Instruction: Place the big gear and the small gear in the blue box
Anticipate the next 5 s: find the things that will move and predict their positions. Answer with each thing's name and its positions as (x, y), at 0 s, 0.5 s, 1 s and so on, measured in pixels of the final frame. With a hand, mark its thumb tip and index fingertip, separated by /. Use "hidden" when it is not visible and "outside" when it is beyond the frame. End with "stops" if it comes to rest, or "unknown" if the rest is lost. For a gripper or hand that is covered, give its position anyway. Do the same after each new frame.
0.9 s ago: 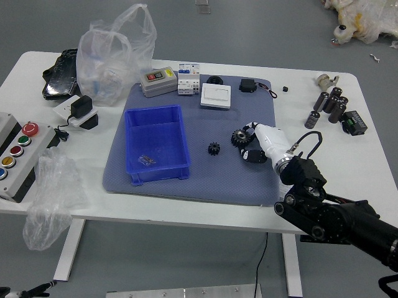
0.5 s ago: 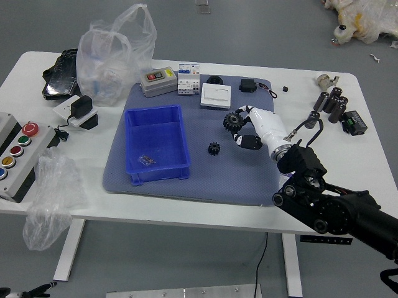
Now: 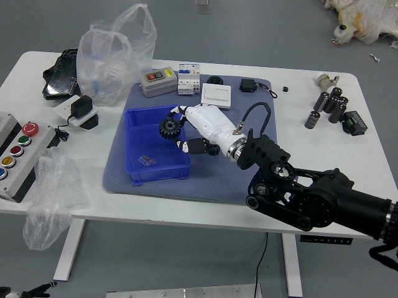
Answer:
big black gear: (170, 128) (167, 146) (159, 145) stops
small black gear: (214, 148) hidden (214, 148) (214, 148) (214, 148) (214, 147) (215, 136) (179, 128) (168, 133) (175, 153) (175, 153)
small clear plastic piece: (147, 160) (147, 160) (142, 151) stops
right robot hand: (175, 140)/(169, 115) (172, 156)/(165, 133) (177, 142)/(166, 107) (199, 138)/(201, 96) (206, 158)/(207, 118) (213, 155)/(210, 136) (216, 144)/(211, 130) (184, 139)/(174, 120) (169, 139)/(161, 116) (167, 140)/(167, 90) (198, 105)/(214, 58)

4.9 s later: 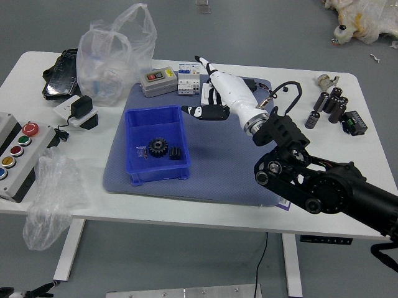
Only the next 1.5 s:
right robot hand: (182, 108)/(195, 57) (262, 92)/(289, 63) (328, 84)/(367, 60) (352, 75)/(380, 61)
left robot hand: (60, 282)/(53, 295) (57, 280)/(50, 293) (53, 284)/(45, 293) (52, 293)/(42, 297)

